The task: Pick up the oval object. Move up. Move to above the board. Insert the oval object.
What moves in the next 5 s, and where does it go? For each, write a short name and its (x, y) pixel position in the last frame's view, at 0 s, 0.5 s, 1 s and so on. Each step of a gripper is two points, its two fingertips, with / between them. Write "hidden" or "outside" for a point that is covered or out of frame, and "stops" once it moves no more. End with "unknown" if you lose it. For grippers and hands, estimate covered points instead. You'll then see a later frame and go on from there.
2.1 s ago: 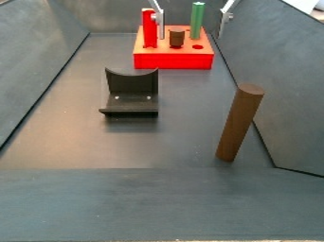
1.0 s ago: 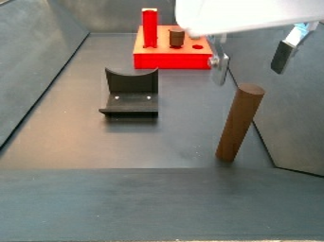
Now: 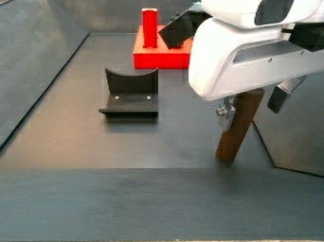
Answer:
long brown oval peg: (240, 123) (245, 119) (248, 117) (252, 108) (259, 82) (265, 53) (273, 28) (271, 14) (239, 5) (216, 2) hidden
gripper: (228, 125)/(270, 110) (241, 118)/(260, 112) (242, 117)/(261, 110) (246, 108)/(266, 102) (253, 86)/(274, 80) (263, 52)/(284, 48) (280, 6)/(302, 4) outside outside outside outside

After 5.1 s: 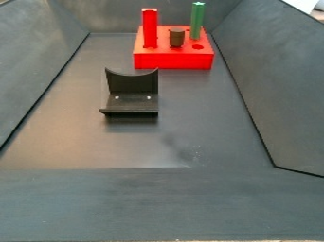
long brown oval peg: hidden hidden hidden hidden (172, 2) (173, 4) (174, 7) (174, 10) stops

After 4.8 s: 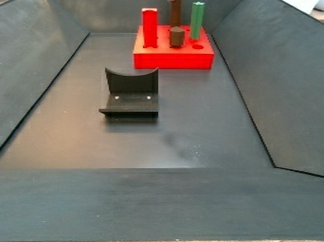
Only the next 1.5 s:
long brown oval peg: (175, 11) (172, 11) (169, 12) (176, 18)
gripper: outside outside/(165, 2) (164, 2)/(161, 6) (172, 13)/(170, 17)

